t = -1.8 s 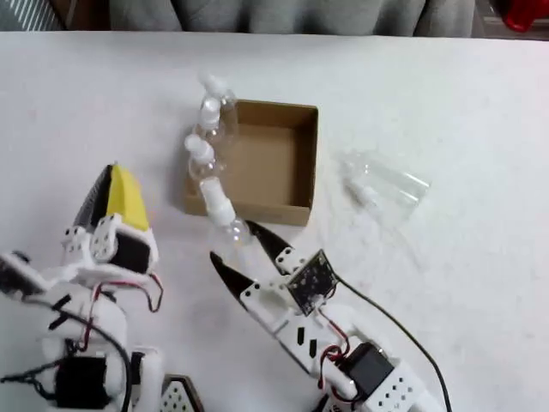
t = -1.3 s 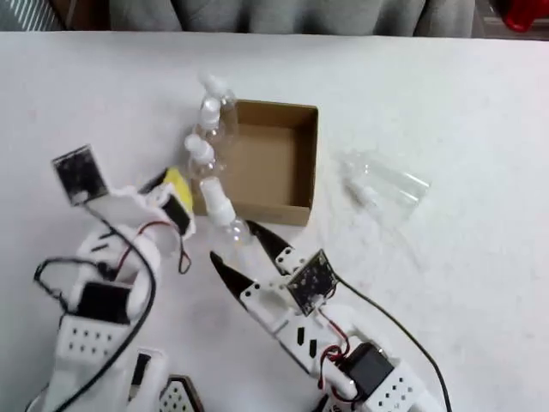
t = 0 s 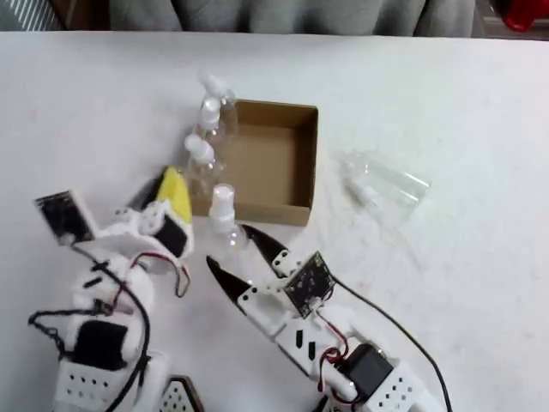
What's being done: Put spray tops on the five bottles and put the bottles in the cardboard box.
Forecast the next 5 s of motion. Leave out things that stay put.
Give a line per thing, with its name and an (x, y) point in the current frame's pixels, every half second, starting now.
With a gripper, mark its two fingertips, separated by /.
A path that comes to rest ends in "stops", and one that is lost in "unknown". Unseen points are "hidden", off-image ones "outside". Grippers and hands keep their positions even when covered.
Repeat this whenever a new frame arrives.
clear spray bottle: (230, 235) (230, 236) (231, 237) (231, 239) (231, 239) (231, 239) (231, 239) (261, 206) (292, 173) (267, 153) (248, 173)
left gripper: (166, 167)/(172, 167) (194, 140)/(201, 139) (221, 126)/(228, 125) (232, 151)/(240, 153) (212, 147)/(220, 149) (210, 138)/(218, 140) (196, 135)/(203, 136) (226, 182)/(233, 185) (256, 230)/(262, 234) (269, 251)/(275, 260) (250, 246)/(256, 269)
right gripper: (207, 256)/(241, 224) (207, 257)/(241, 225) (207, 258)/(241, 226) (206, 260)/(240, 228) (206, 260)/(240, 228) (206, 258)/(240, 227) (206, 258)/(240, 227) (236, 220)/(280, 195) (266, 181)/(320, 164) (239, 158)/(294, 138) (220, 189)/(267, 170)

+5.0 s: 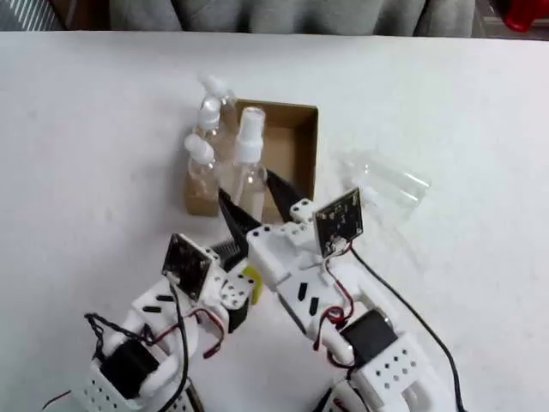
clear spray bottle: (248, 173) (256, 191) (274, 171) (291, 151) (298, 120) (298, 108) (290, 111) (295, 109) stops
left gripper: (250, 246)/(256, 269) (250, 243)/(258, 266) (216, 237)/(225, 252) (183, 231)/(191, 237) (155, 236)/(163, 239) (155, 236)/(163, 239) (155, 236)/(163, 239) (157, 239)/(165, 242) stops
right gripper: (220, 189)/(267, 170) (232, 201)/(284, 183) (249, 179)/(298, 163) (265, 157)/(311, 144) (273, 124)/(318, 113) (276, 113)/(318, 105) (270, 113)/(311, 105) (277, 114)/(315, 106) stops

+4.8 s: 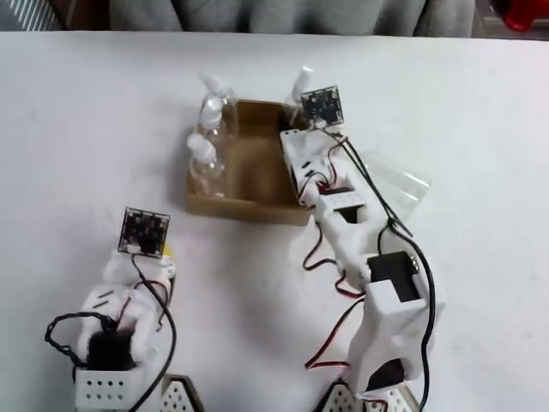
clear spray bottle: (298, 107) (298, 106) (298, 106) (298, 108) (295, 110) (293, 111) (290, 112) (289, 113) (289, 115) (290, 119) (291, 121)
right gripper: (280, 114)/(318, 106) (279, 113)/(318, 106) (279, 113)/(318, 106) (278, 115)/(317, 108) (276, 116)/(315, 109) (275, 118)/(313, 110) (271, 118)/(309, 109) (270, 119)/(308, 110) (272, 129)/(309, 118) (274, 142)/(310, 130) (274, 142)/(311, 130)

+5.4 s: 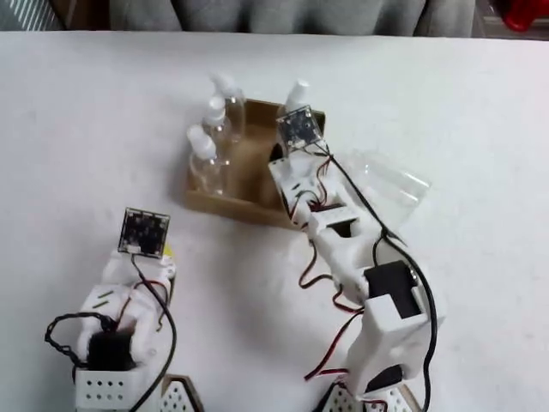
clear spray bottle: (293, 123) (298, 124) (303, 125) stops
right gripper: (276, 144)/(312, 132) (274, 143)/(322, 132) (272, 141)/(332, 131) (273, 138)/(339, 125) (280, 140)/(344, 124) (297, 173)/(356, 156) (320, 202)/(371, 184) (341, 206)/(383, 182) (355, 206)/(390, 178) (358, 206)/(388, 182) (361, 206)/(380, 190)

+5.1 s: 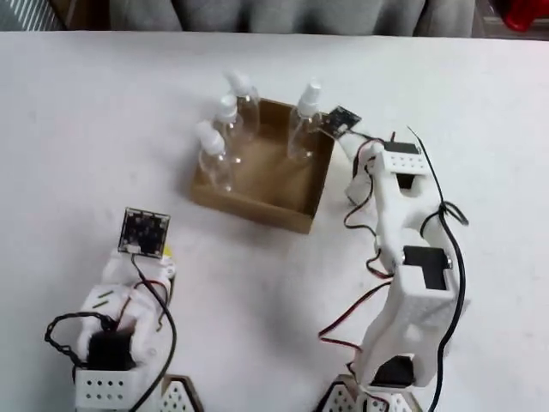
right gripper: (362, 206)/(378, 192) (367, 210)/(378, 201) (348, 225)/(356, 219) (279, 258)/(287, 252) (237, 260)/(247, 253) (241, 265)/(261, 250) (269, 255)/(297, 234) (335, 225)/(368, 200) (371, 188)/(406, 160) (368, 180)/(401, 151) (371, 185)/(396, 159)

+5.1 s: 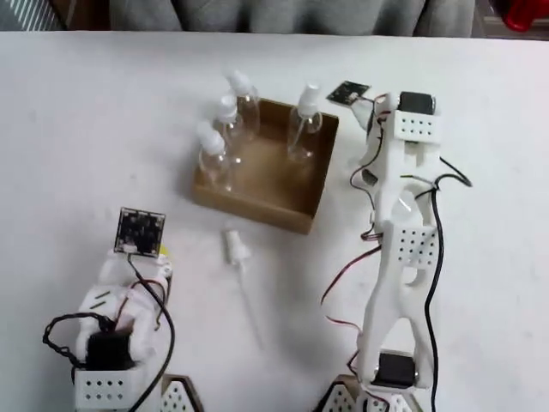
clear bottle without top: (388, 179) (425, 179) hidden hidden hidden hidden hidden hidden hidden hidden hidden
right gripper: (371, 186)/(395, 161) (407, 184)/(437, 163) (413, 219)/(448, 203) (428, 251)/(465, 237) (440, 263)/(478, 252) (447, 265)/(485, 257) (447, 261)/(487, 260) (441, 257)/(478, 255) (440, 263)/(477, 256) (443, 258)/(479, 252) (433, 262)/(479, 258)

